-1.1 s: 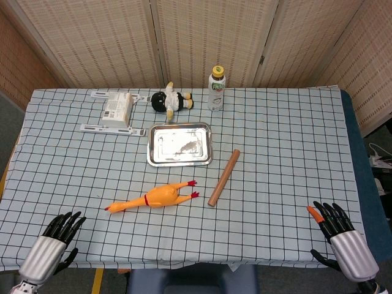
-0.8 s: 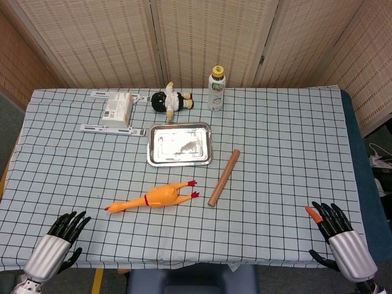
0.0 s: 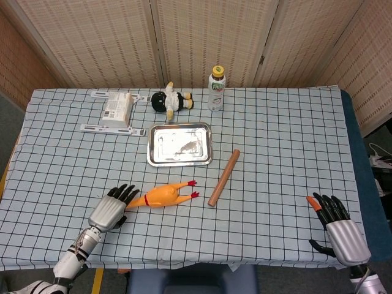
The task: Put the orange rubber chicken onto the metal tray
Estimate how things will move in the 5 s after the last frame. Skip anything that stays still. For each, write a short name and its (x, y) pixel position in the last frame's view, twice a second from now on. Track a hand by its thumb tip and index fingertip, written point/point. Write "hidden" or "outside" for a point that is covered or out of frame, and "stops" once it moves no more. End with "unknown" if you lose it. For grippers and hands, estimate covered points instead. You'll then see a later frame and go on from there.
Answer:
orange rubber chicken: (156, 197) (156, 197) (161, 199) (168, 206) (174, 212) (178, 213) (180, 213) (178, 209) (180, 210) (179, 209) (173, 203)
left robot hand: (125, 217)/(138, 190) (132, 207)/(140, 189) (135, 208)/(139, 198) (137, 214)/(141, 203) (140, 215)/(145, 205) (143, 215)/(147, 204) (142, 213)/(146, 203) (140, 211)/(145, 200) (142, 211)/(146, 200) (141, 209)/(145, 198) (137, 202)/(141, 191)
right robot hand: (309, 240)/(307, 197) (314, 237)/(312, 194) (311, 239)/(309, 196) (273, 238)/(263, 193) (220, 233)/(203, 188) (187, 229)/(175, 188) (187, 228)/(183, 201) (197, 228)/(182, 186) (193, 229)/(183, 192) (192, 227)/(186, 198) (204, 229)/(190, 183)

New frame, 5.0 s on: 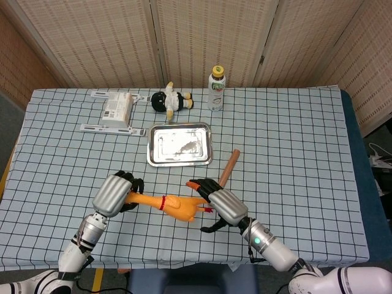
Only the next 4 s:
orange rubber chicken: (173, 205) (177, 178) (176, 151) (184, 143) (187, 143) (185, 145) (182, 145) stops
metal tray: (179, 145) (179, 145) (179, 145) (185, 146) (190, 146) stops
left robot hand: (137, 203)/(141, 192) (142, 179)/(145, 167) (144, 154)/(146, 142) (153, 148)/(154, 135) (157, 148)/(161, 116) (159, 152)/(163, 121) (167, 161)/(172, 131) (148, 185)/(155, 153) (97, 222)/(106, 190)
right robot hand: (201, 229)/(187, 183) (243, 224)/(233, 179) (259, 217)/(250, 174) (264, 213)/(256, 170) (265, 214)/(257, 171) (264, 214)/(257, 171) (265, 213)/(259, 169) (281, 219)/(277, 175) (305, 235)/(303, 190)

